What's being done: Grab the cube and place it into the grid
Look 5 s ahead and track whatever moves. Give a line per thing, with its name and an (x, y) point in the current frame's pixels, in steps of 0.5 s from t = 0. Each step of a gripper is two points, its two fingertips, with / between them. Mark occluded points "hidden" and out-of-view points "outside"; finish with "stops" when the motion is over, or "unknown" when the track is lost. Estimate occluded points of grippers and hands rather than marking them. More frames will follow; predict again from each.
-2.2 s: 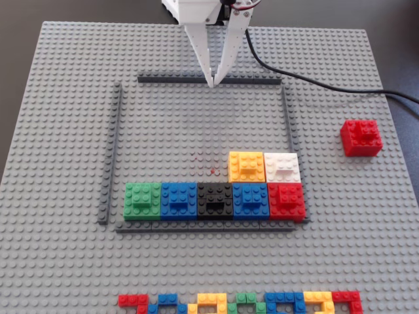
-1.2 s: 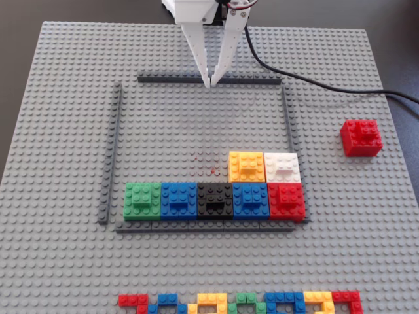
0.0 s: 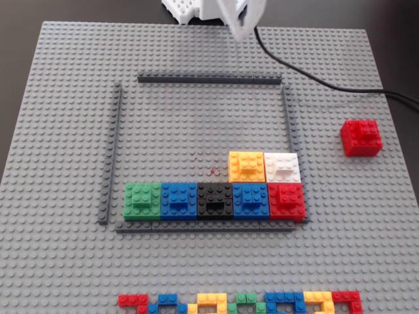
red lego cube: (361, 137) (361, 137) (361, 137) (361, 137) (361, 137) (361, 137) (361, 137) (363, 138) (365, 138) (363, 133) (358, 120)
white gripper: (238, 41)/(243, 39) (298, 19)/(303, 18) (365, 35)/(371, 32) (365, 79)/(381, 76) (366, 116)/(397, 115) (362, 124)/(408, 124) (354, 129)/(400, 129) (355, 128)/(399, 128) (359, 129)/(395, 127) (357, 125)/(381, 122) (353, 113)/(376, 110)

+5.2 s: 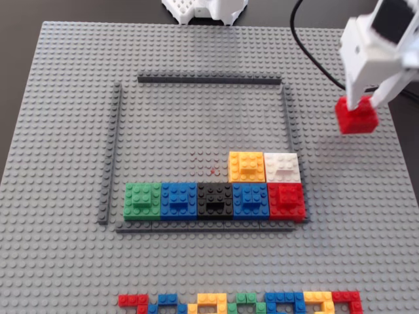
red lego cube: (356, 115) (319, 73) (268, 49) (231, 64) (224, 98) (219, 132) (212, 160) (212, 166) stops
white gripper: (352, 108)/(374, 105) (311, 63)/(335, 60) (258, 38)/(283, 35) (221, 54)/(245, 52) (213, 88)/(237, 88) (208, 123)/(232, 123) (202, 152)/(226, 152) (201, 160)/(226, 160) (203, 163)/(227, 162) (203, 165)/(229, 164) (203, 166)/(231, 165)

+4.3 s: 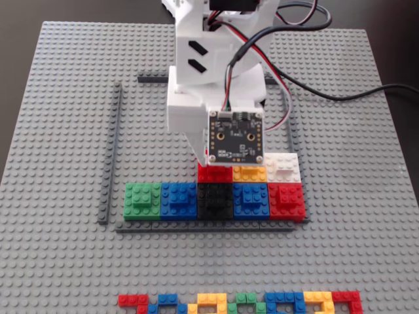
white gripper: (204, 164)/(228, 164) (203, 166)/(230, 164) (200, 163)/(236, 163) (207, 134)/(257, 138) (220, 97)/(280, 102) outside outside (226, 50)/(232, 48) (221, 85)/(227, 83) (217, 90)/(223, 88) (215, 88)/(221, 86)

